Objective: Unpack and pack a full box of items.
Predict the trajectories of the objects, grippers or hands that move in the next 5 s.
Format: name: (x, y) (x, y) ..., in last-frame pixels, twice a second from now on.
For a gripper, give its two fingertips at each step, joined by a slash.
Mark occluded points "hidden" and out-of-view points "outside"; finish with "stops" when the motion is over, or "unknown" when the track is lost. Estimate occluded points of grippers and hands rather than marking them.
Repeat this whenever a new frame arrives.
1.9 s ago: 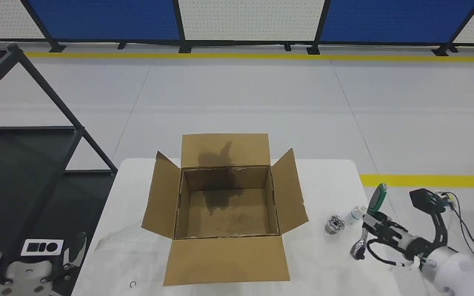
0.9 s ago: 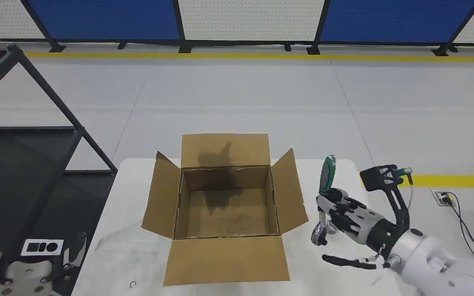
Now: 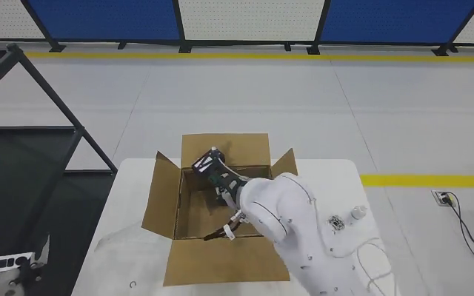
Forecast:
green-handled adjustable wrench: (226, 193) (225, 195) (230, 198) (235, 206) (236, 211) (236, 216) stops
robot's right gripper: (221, 187)/(223, 184) (220, 189)/(222, 187) (220, 194)/(222, 192) (234, 205)/(236, 203) (233, 211)/(235, 210) (231, 218)/(238, 212) (225, 206)/(234, 198) (208, 186)/(223, 171) (206, 185)/(236, 161) (240, 168)/(290, 152) (296, 181)/(349, 184)

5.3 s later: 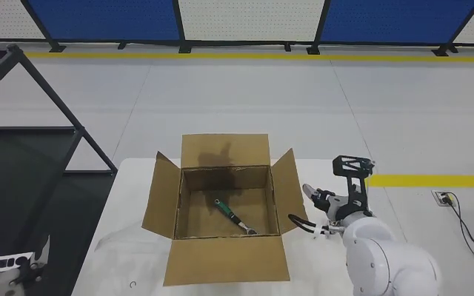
round silver metal part: (335, 224) (335, 224) (335, 224) (335, 224) (335, 224) (333, 223) (336, 217) (343, 193) (310, 189) (267, 191) (224, 193)
robot's right gripper: (302, 186)/(356, 193) (327, 194)/(381, 205) (325, 234)/(375, 242) (318, 224)/(362, 240) (316, 217)/(356, 236) (323, 218)/(343, 229) (327, 214)/(345, 223) (335, 193)/(356, 199) (261, 180)/(286, 175) (250, 182)/(274, 176) (217, 197)/(237, 190)

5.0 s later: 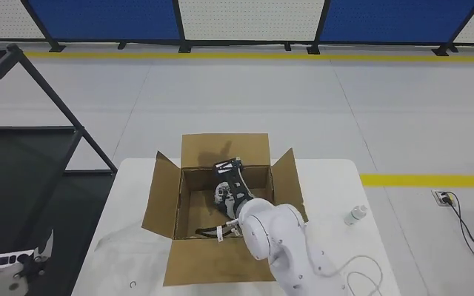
round silver metal part: (224, 193) (234, 195) hidden hidden (240, 198) stops
robot's left gripper: (58, 231)/outside (57, 231)/outside (52, 231)/outside (55, 231)/outside (70, 228)/outside (80, 228)/outside (97, 225)/(0, 223) (108, 224)/(16, 220) (105, 224)/(12, 221) (100, 225)/(4, 223) (96, 228)/outside
robot's right gripper: (217, 197)/(237, 190) (227, 196)/(245, 194) (231, 196)/(248, 195) (219, 193)/(257, 192) (212, 194)/(257, 189) (263, 176)/(323, 170) (342, 193)/(392, 214) (345, 214)/(387, 240) (337, 207)/(377, 230) (348, 207)/(368, 221) (355, 208)/(363, 213)

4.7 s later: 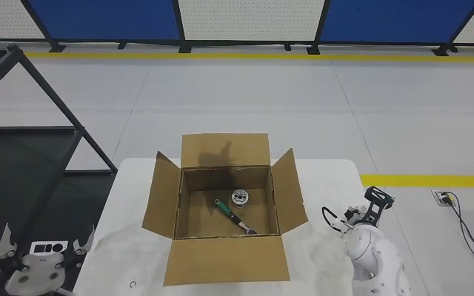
small white bottle: (357, 215) (359, 205) (327, 201) (287, 198) (246, 196) (253, 198) (259, 199) stops
robot's left gripper: (98, 226)/(1, 225) (95, 229)/outside (94, 231)/outside (78, 235)/outside (78, 236)/outside (74, 236)/outside (72, 235)/outside (75, 234)/outside (80, 231)/outside (74, 229)/outside (69, 231)/outside
robot's right gripper: (349, 206)/(368, 219) (354, 203)/(363, 208) (325, 168)/(336, 171) (244, 176)/(255, 173) (239, 196)/(249, 193) (242, 197)/(252, 195) (250, 196)/(259, 195) (244, 196)/(267, 194) (227, 194)/(267, 190) (226, 179)/(278, 169) (262, 165)/(305, 169)

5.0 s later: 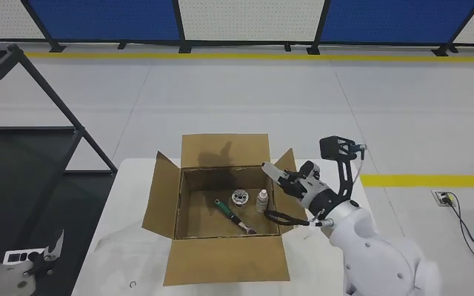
robot's left gripper: (69, 231)/outside (75, 227)/outside (114, 204)/(50, 183) (122, 205)/(65, 182) (153, 200)/(112, 170) (176, 203)/(143, 170) (207, 208)/(188, 169) (210, 213)/(196, 176) (209, 214)/(200, 179) (210, 218)/(202, 183) (206, 211)/(192, 176)
robot's right gripper: (262, 165)/(305, 169) (275, 164)/(311, 175) (293, 172)/(317, 195) (288, 175)/(312, 198) (253, 185)/(278, 202) (235, 190)/(261, 207) (226, 187)/(249, 207) (229, 185)/(251, 207) (229, 191)/(252, 212) (228, 195)/(253, 215) (226, 196)/(250, 213)

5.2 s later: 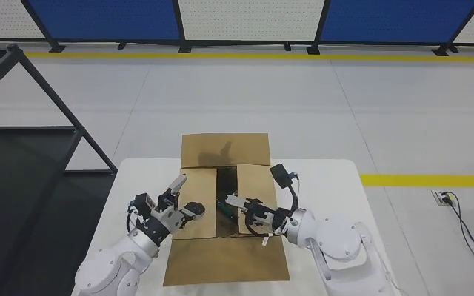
robot's left gripper: (201, 208)/(182, 173) (156, 204)/(110, 174) (120, 216)/(61, 190) (133, 188)/(90, 159) (152, 168)/(128, 136) (152, 168)/(128, 136) (156, 155)/(140, 129) (165, 149)/(165, 127) (176, 151)/(181, 131) (180, 148)/(186, 130) (181, 147)/(176, 137)
robot's right gripper: (227, 197)/(250, 213) (239, 207)/(257, 217) (263, 217)/(281, 224) (271, 228)/(284, 231) (288, 250)/(301, 249) (288, 250)/(301, 249) (288, 250)/(301, 249) (288, 250)/(301, 249) (289, 252)/(302, 252) (292, 263)/(304, 263) (287, 270)/(307, 280)

